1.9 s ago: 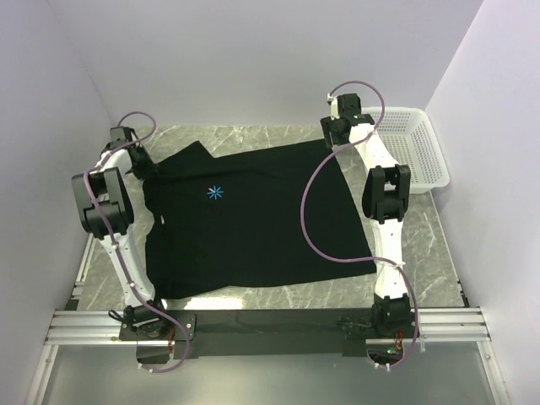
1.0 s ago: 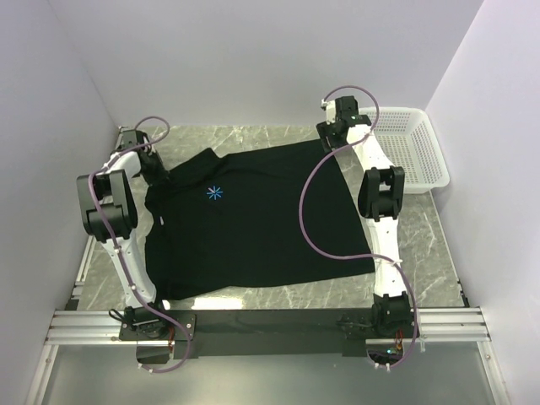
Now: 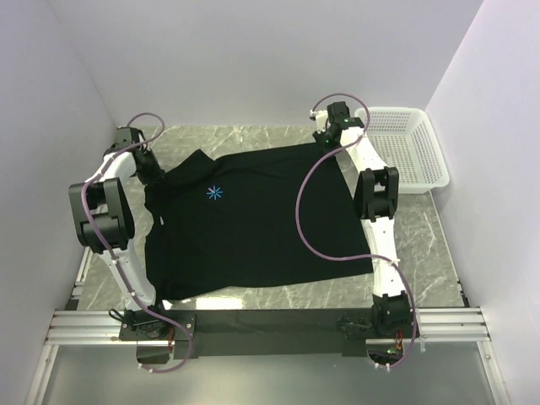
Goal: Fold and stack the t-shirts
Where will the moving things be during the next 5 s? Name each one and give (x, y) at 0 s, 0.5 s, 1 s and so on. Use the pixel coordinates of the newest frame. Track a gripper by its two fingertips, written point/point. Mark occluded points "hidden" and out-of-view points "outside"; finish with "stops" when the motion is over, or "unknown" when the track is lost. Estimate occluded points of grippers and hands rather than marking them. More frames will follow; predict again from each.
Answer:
black t-shirt with blue star: (252, 221) (251, 228) (250, 233) (250, 233) (250, 233) (251, 231) (255, 225) (255, 227) (254, 230) stops
robot's left gripper: (165, 181)/(165, 181) (157, 187)/(157, 187) (152, 193)/(152, 193) (152, 192)/(152, 192) (153, 191)/(153, 191) (152, 191)/(152, 191) (144, 188)/(144, 188) (142, 171)/(142, 171) (153, 217)/(159, 210) (140, 197)/(152, 185) (149, 206)/(158, 197)
robot's right gripper: (323, 160)/(325, 159) (331, 187)/(331, 187) (332, 176)/(342, 170) (332, 186)/(340, 178) (331, 191)/(339, 182) (334, 176)/(334, 176) (341, 143)/(341, 143) (336, 141)/(336, 141) (337, 171)/(337, 171) stops

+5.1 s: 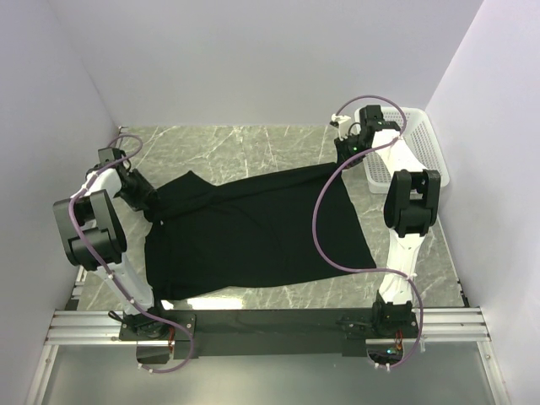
black t-shirt with blue star: (253, 231) (253, 231) (253, 231) (253, 231) (253, 231) (253, 231) (253, 230) (251, 218) (245, 188) (227, 120) (236, 103)
robot's left gripper: (150, 206)/(159, 198) (155, 203)/(160, 199) (159, 201)/(159, 200) (157, 198)/(159, 197) (153, 201)/(159, 196) (154, 204)/(159, 199) (159, 201)/(159, 201) (136, 155)/(136, 155) (107, 127)/(107, 127) (43, 57)/(43, 57) outside
robot's right gripper: (338, 169)/(338, 169) (338, 169)/(338, 169) (338, 169)/(338, 169) (338, 169)/(338, 169) (338, 168)/(338, 168) (338, 167)/(338, 167) (338, 167)/(338, 167) (340, 143)/(340, 143) (359, 100)/(359, 100) (405, 28)/(405, 28) outside

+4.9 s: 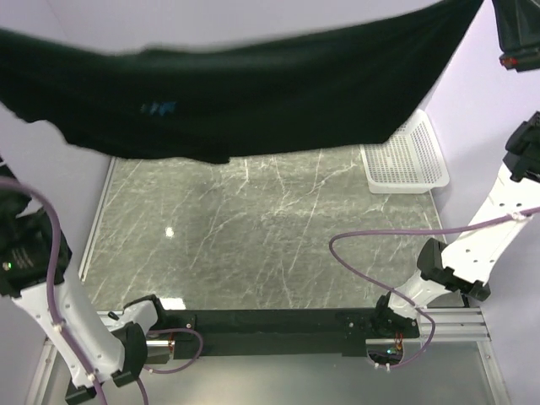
black t-shirt with blue star: (236, 91) (231, 178) (237, 210) (243, 212) (244, 209) (244, 210) (244, 211) stops
robot's left gripper: outside (0, 54)/(0, 54) (116, 141)/(116, 141) (145, 144)/(145, 144) (149, 143)/(149, 143) (152, 149)/(152, 149) (150, 146)/(150, 146) (151, 152)/(151, 152) (152, 156)/(152, 156) (152, 161)/(152, 161) (152, 163)/(152, 163)
robot's right gripper: outside (429, 24)/(429, 24) (343, 129)/(343, 129) (336, 122)/(336, 122) (336, 123)/(336, 123) (334, 131)/(334, 131) (335, 129)/(335, 129) (336, 133)/(336, 133) (338, 137)/(338, 137) stops

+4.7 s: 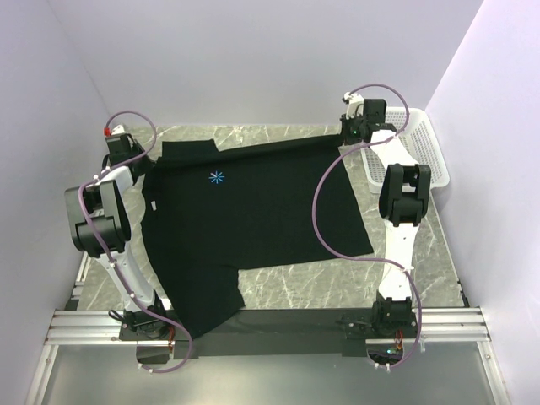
robot's left gripper: (152, 162)/(152, 162) (152, 164)/(152, 164) (153, 168)/(153, 168) (149, 170)/(153, 167) (133, 146)/(151, 135) (158, 154)/(170, 142) (163, 149)/(172, 141) (173, 149)/(173, 149) (174, 145)/(174, 145) (182, 162)/(182, 162) (186, 173)/(186, 173)
robot's right gripper: (340, 139)/(340, 139) (342, 137)/(342, 137) (342, 145)/(342, 145) (340, 153)/(348, 149) (334, 145)/(342, 139) (331, 138)/(339, 132) (328, 143)/(337, 138) (333, 141)/(342, 137) (337, 143)/(345, 139) (338, 146)/(347, 143) (340, 149)/(349, 146)

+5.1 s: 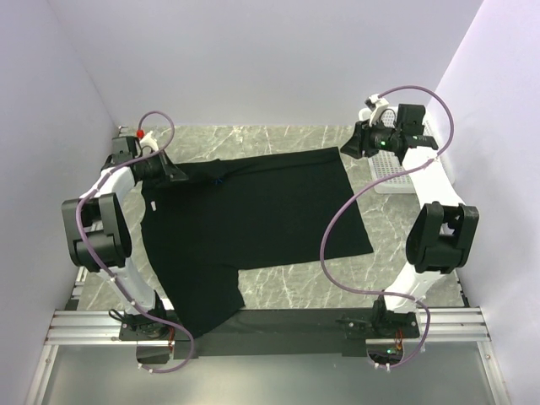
robot's left gripper: (188, 178)/(188, 178) (193, 191)/(193, 190) (157, 178)/(179, 170) (213, 191)/(231, 189) (223, 194)/(236, 195) (227, 195)/(229, 195) (230, 196)/(230, 196) (234, 206)/(234, 206) (223, 206)/(237, 208) (181, 206)/(197, 198) (195, 241)/(203, 231)
robot's right gripper: (341, 149)/(349, 146) (341, 154)/(349, 150) (341, 155)/(349, 151) (341, 159)/(349, 155) (341, 161)/(349, 158) (342, 161)/(351, 158) (344, 162)/(352, 158) (344, 161)/(352, 158) (344, 161)/(353, 158) (343, 162)/(352, 158) (341, 166)/(349, 162)

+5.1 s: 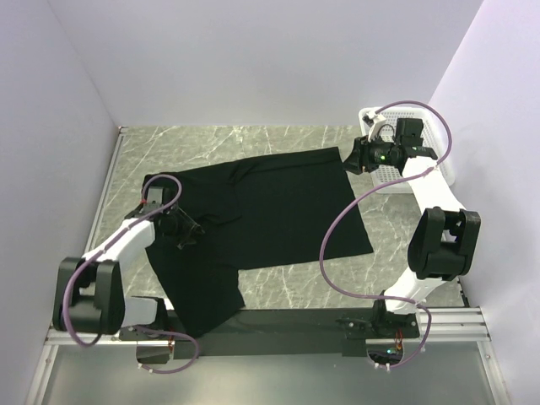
robot's left gripper: (195, 240)/(202, 231) (195, 232)/(200, 225) (197, 231)/(199, 228) (198, 230)/(198, 230) (196, 228)/(196, 228) (195, 237)/(201, 230) (197, 231)/(200, 227) (196, 231)/(200, 226) (198, 226)/(198, 226) (198, 228)/(198, 228) (192, 236)/(192, 236)

